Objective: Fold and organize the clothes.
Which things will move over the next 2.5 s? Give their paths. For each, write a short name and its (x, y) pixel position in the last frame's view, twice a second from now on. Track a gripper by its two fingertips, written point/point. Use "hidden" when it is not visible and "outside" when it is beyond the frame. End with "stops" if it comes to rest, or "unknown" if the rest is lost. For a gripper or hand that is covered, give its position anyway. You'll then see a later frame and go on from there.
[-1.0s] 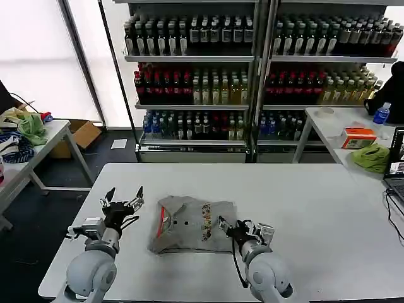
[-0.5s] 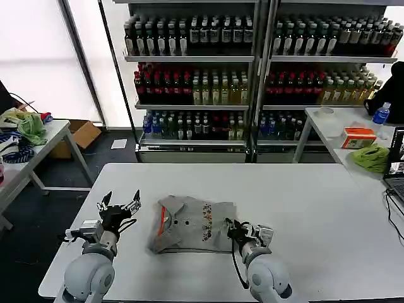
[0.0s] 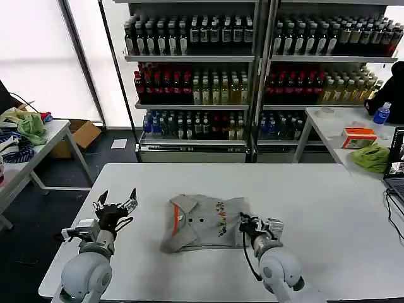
folded gray polo shirt: (207, 223) (214, 222) (220, 220) stops
robot's left gripper: (110, 190)/(134, 188) (112, 192)/(135, 189) (114, 194)/(137, 192) (114, 197)/(137, 195) (107, 195)/(130, 192) (103, 186)/(128, 184)
robot's right gripper: (242, 212)/(242, 212) (249, 208)/(269, 209) (246, 207)/(267, 206) (235, 219)/(256, 217) (239, 221)/(261, 218) (286, 193)/(311, 194)

